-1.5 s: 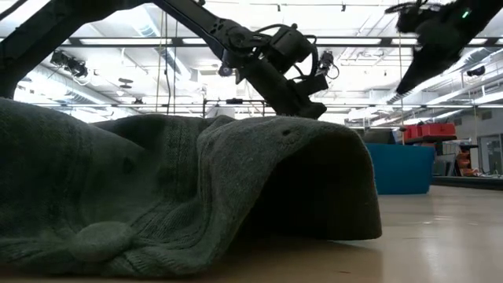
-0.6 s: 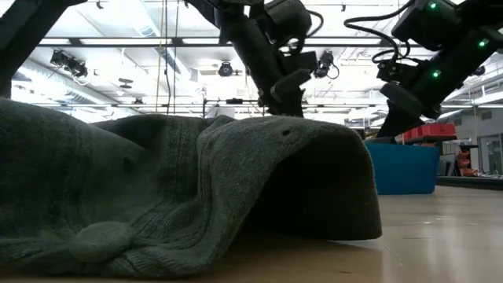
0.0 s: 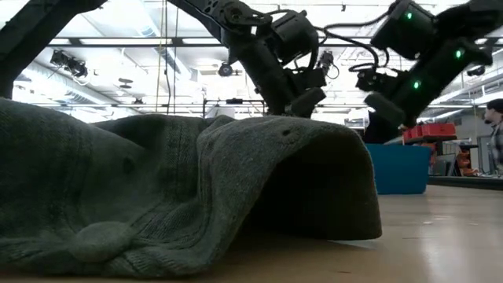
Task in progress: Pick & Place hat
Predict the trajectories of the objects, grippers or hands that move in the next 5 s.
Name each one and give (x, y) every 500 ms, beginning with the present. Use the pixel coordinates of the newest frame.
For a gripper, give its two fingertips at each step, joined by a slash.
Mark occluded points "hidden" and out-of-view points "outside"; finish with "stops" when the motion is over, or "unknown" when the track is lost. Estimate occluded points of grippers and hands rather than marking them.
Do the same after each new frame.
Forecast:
dark gray cap: hidden hidden hidden hidden hidden hidden hidden hidden (416, 81) (358, 106) (352, 130)
robot's left gripper: (315, 147)/(317, 148) (299, 130)/(302, 131) (292, 134)/(296, 135) (292, 134)/(295, 135) (290, 135)/(293, 136) (289, 135)/(293, 136) (289, 135)/(293, 136) (289, 134)/(292, 136) (284, 64)/(287, 64) (279, 42)/(281, 41) (273, 50)/(275, 50)
robot's right gripper: (358, 151)/(358, 151) (420, 94)/(419, 95) outside outside outside outside outside outside (388, 46)/(388, 46) (339, 89)/(339, 89) (344, 131)/(344, 131)

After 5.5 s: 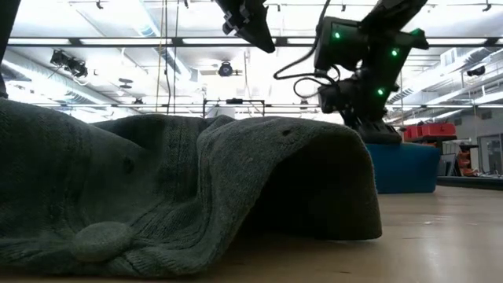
green baseball cap: (177, 189) (177, 189) (177, 189) (177, 189) (177, 189) (177, 189) (177, 194) (193, 185) (269, 74) (306, 73) (309, 78)
robot's left gripper: (272, 51)/(274, 51) (269, 54)/(271, 53) (238, 49)/(240, 48) (193, 24)/(192, 19) (124, 57)/(112, 33) (150, 142)/(140, 126) (158, 138)/(147, 116) (170, 159)/(167, 155) (244, 43)/(244, 42) (274, 63)/(275, 62) (264, 77)/(265, 76)
robot's right gripper: (348, 154)/(345, 149) (349, 126)/(342, 115) (369, 79)/(366, 76) (367, 74)/(365, 74) (346, 78)/(347, 81) (345, 87)/(346, 90) (345, 87)/(346, 89) (334, 78)/(335, 83) (329, 19)/(321, 36) (292, 67)/(285, 69) (280, 57)/(277, 55)

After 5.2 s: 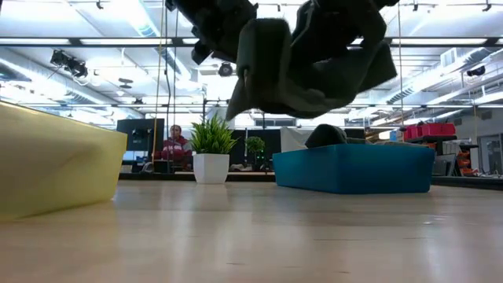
green baseball cap: (308, 72) (295, 83) (321, 98) (348, 114) (367, 132) (359, 138) (354, 136) (353, 140) (352, 145) (353, 147) (349, 143)
blue plastic bin: (354, 168) (354, 168) (355, 168) (356, 168) (352, 168) (343, 168) (340, 168) (340, 168) (340, 168) stops
robot's left gripper: (273, 66)/(274, 65) (268, 65)/(269, 64) (259, 77)/(263, 74) (256, 80)/(262, 77) (255, 82)/(261, 78) (256, 83)/(262, 80) (259, 89)/(266, 86) (300, 109)/(304, 108) (316, 152)/(316, 152) (320, 149)/(320, 149) (278, 65)/(278, 65)
robot's right gripper: (277, 74)/(275, 70) (289, 94)/(289, 93) (316, 96)/(316, 96) (347, 49)/(347, 49) (358, 127)/(357, 127) (350, 148)/(349, 146) (341, 124)/(338, 117) (368, 109)/(369, 107) (363, 163)/(363, 163) (361, 168)/(361, 168) (376, 132)/(377, 132)

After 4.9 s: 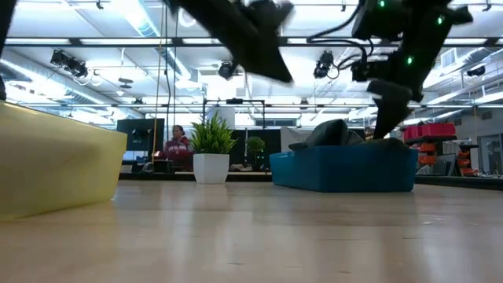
robot's left gripper: (297, 84)/(297, 84) (185, 6)/(185, 6) (105, 10)/(105, 10) (144, 49)/(144, 48) (133, 44)/(133, 43) (136, 54)/(136, 53) (139, 63)/(139, 62) (140, 75)/(140, 75) stops
robot's right gripper: (376, 141)/(376, 141) (371, 50)/(371, 50) (411, 7)/(411, 8) outside outside (430, 18)/(430, 19) (416, 46)/(415, 46) (428, 44)/(426, 45) stops

